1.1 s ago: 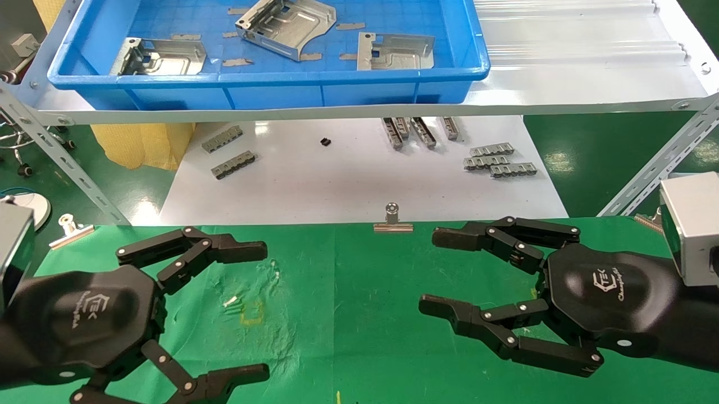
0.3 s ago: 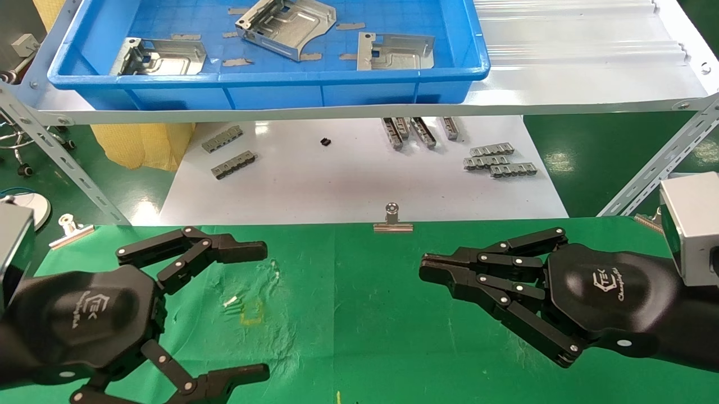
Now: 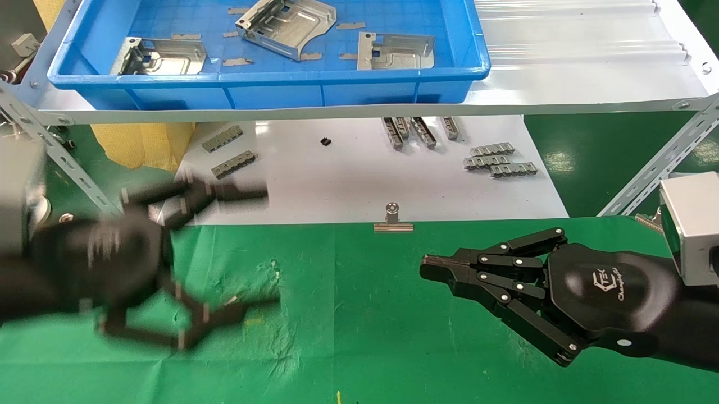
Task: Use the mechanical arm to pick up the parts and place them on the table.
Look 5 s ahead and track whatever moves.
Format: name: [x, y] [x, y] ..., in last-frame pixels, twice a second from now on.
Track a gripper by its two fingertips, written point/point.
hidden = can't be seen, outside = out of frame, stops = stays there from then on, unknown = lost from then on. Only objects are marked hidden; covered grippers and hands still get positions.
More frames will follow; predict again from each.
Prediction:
stamped metal bracket with curved cutout: [286, 26] [286, 26] [286, 26] [286, 26] [286, 26] [300, 29] [315, 33] [305, 105] [258, 264] [250, 292] [247, 299]
robot's left gripper: [279, 256]/[266, 174] [292, 1]/outside outside [291, 9]/outside [282, 8]/outside outside outside [302, 53]/[299, 43] [270, 221]/[271, 212] [249, 278]/[250, 270] [256, 278]/[257, 269]
robot's right gripper: [422, 266]/[423, 261] [422, 266]/[423, 261] [422, 267]/[423, 261] [422, 278]/[426, 250] [428, 302]/[435, 233] [437, 318]/[445, 223] stops

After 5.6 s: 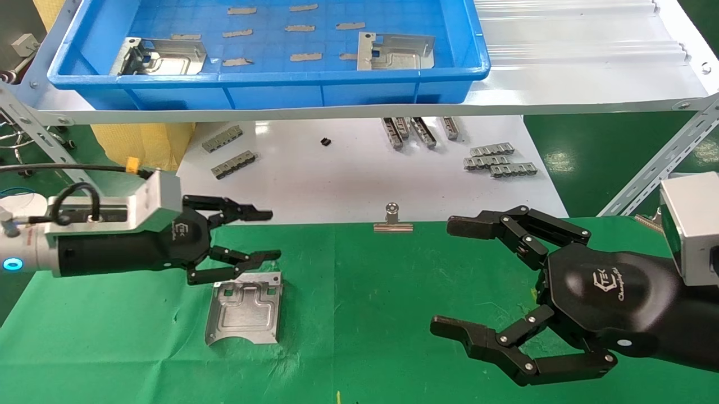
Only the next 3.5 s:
robot's left gripper: [277, 256]/[274, 234] [278, 257]/[270, 215] [280, 261]/[269, 207] [277, 269]/[265, 207] [271, 297]/[262, 221] [266, 355]/[263, 255] stops

